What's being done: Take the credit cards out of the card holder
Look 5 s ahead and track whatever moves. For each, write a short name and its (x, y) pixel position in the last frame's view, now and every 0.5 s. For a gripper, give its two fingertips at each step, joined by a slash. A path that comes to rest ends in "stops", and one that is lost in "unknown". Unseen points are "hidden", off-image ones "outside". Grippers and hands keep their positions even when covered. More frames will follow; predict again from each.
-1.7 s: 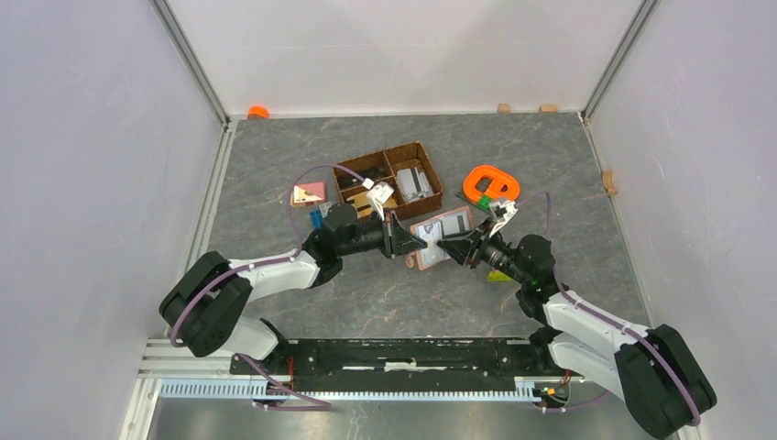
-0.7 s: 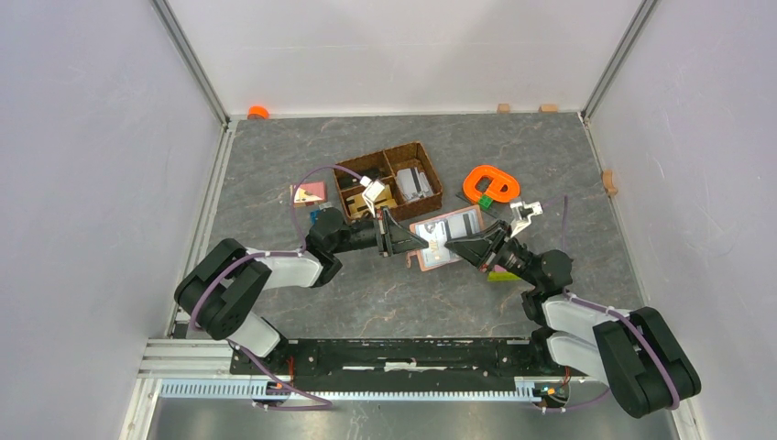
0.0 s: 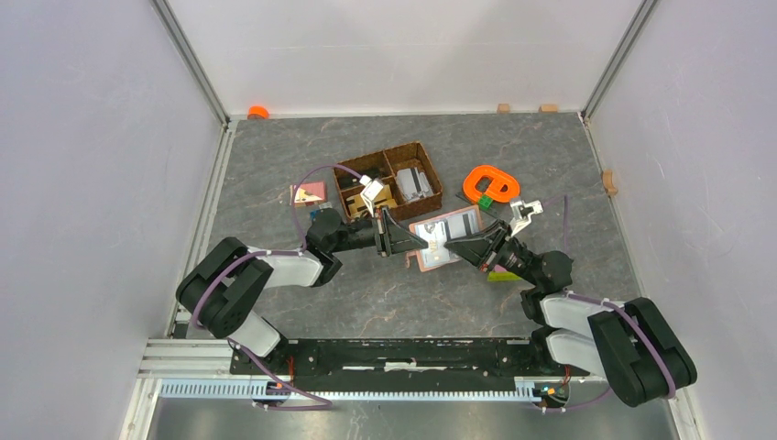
pink card holder with blue sleeves: (447, 237) (440, 240) (436, 241) (436, 241) (436, 241) (434, 242) (433, 248) (429, 245) (404, 233) (377, 226) (358, 224)
white credit card: (432, 242) (431, 243) (430, 243) (430, 242) (432, 242) (435, 242) (437, 249) (444, 245) (448, 216) (432, 185) (413, 171)
robot's left gripper: (428, 243)/(428, 243) (428, 241)/(428, 242) (427, 240)/(427, 240) (427, 241)/(427, 241) (427, 241)/(427, 241) (427, 241)/(427, 241) (429, 247)/(429, 247) (427, 246)/(427, 246) (402, 234)/(402, 234) (369, 218)/(369, 218) (356, 218)/(356, 218)
robot's right gripper: (445, 243)/(445, 242) (447, 243)/(447, 243) (451, 241)/(452, 239) (445, 249)/(445, 247) (448, 245)/(448, 245) (449, 245)/(450, 244) (444, 251)/(445, 246) (448, 247)/(448, 247) (454, 221)/(454, 221) (445, 181)/(445, 181) (414, 165)/(414, 165)

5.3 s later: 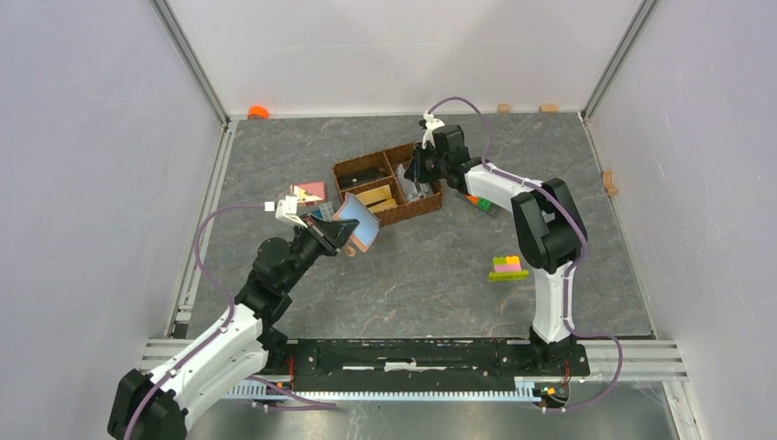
pink card holder with blue sleeves: (356, 224) (355, 226) (360, 232) (382, 238) (404, 239) (406, 238) (410, 243) (415, 245) (416, 240) (411, 245) (426, 252)
robot's left gripper: (355, 219)/(355, 219) (356, 221)/(356, 221) (356, 226)/(356, 226) (383, 235)/(383, 235) (401, 239)/(401, 239) (401, 240)/(401, 240) (406, 248)/(406, 248) (406, 248)/(406, 248) (403, 243)/(403, 243) (412, 241)/(412, 241) (416, 249)/(416, 249)
robot's right gripper: (409, 174)/(412, 174) (422, 177)/(432, 175) (437, 228)/(463, 221) (444, 239)/(470, 234) (437, 243)/(458, 234) (436, 244)/(450, 232) (436, 249)/(439, 238) (440, 250)/(440, 240) (449, 245)/(452, 232) (449, 239)/(462, 236) (452, 243)/(473, 243)

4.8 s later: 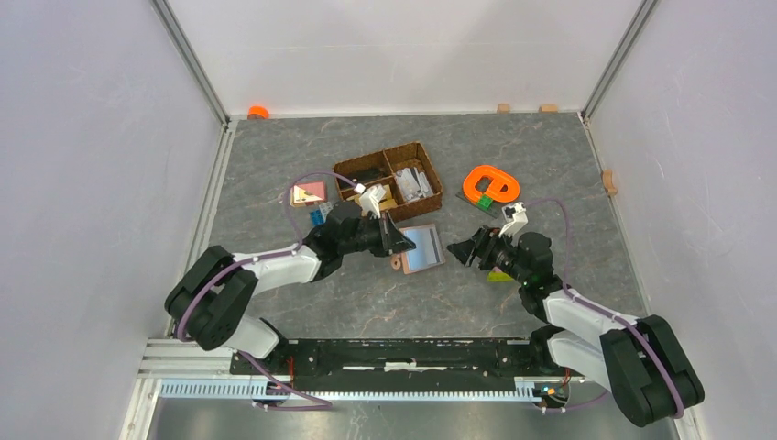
pink card holder with blue sleeves: (421, 249) (432, 256) (425, 256) (423, 259) (423, 260) (422, 255) (417, 241) (421, 236) (422, 239) (430, 235) (436, 231)
robot's left gripper: (414, 245)/(414, 245) (429, 251)/(429, 251) (413, 253)/(413, 253) (406, 257)/(407, 257) (410, 264)/(417, 263) (415, 261)/(415, 261) (415, 245)/(415, 245) (415, 241)/(415, 241) (416, 245)/(416, 245) (407, 239)/(409, 239) (388, 235)/(398, 236)
robot's right gripper: (449, 245)/(467, 245) (455, 242)/(478, 242) (454, 243)/(478, 244) (438, 252)/(459, 249) (436, 255)/(453, 252) (433, 254)/(458, 249) (438, 247)/(455, 241) (441, 247)/(448, 237) (444, 244)/(444, 242) (446, 243)/(446, 243) (457, 239)/(457, 239)

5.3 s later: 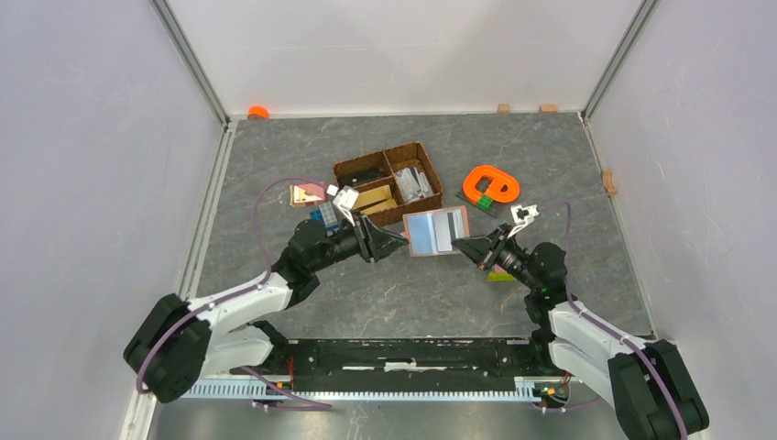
pink card holder with blue sleeves: (436, 231) (424, 241) (423, 242) (423, 244) (423, 244) (421, 243) stops
robot's left gripper: (402, 237)/(407, 239) (418, 246)/(420, 247) (420, 243)/(422, 245) (420, 244)/(422, 245) (418, 246)/(421, 247) stops
robot's right gripper: (455, 239)/(455, 239) (445, 246)/(445, 246) (440, 250)/(440, 250) (440, 251)/(440, 251) (441, 251)/(441, 251) (439, 249)/(439, 249) (434, 248)/(434, 248) (433, 249)/(433, 248) (431, 250)/(432, 250) (429, 251)/(430, 250) (424, 261)/(427, 257)

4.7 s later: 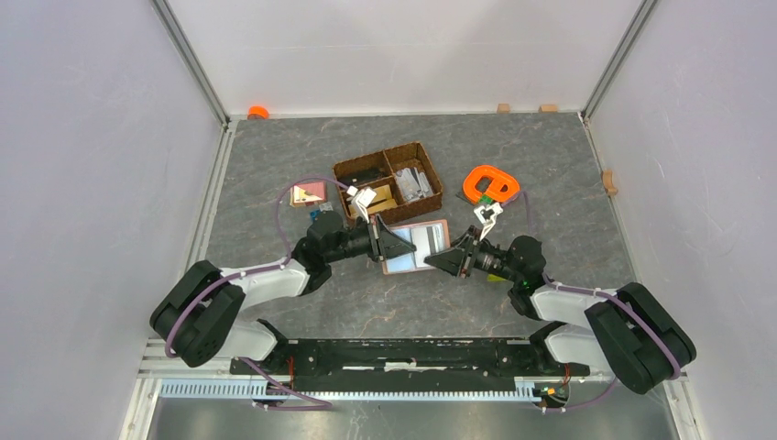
robot's right gripper: (425, 258)/(427, 255) (424, 262)/(426, 258) (429, 254)/(430, 252) (429, 254)/(429, 253) (430, 254)/(431, 252) (436, 251)/(436, 250) (436, 251)/(437, 251) (436, 252)/(436, 252) (439, 250)/(439, 250) (442, 250)/(442, 249) (445, 249)/(445, 249)

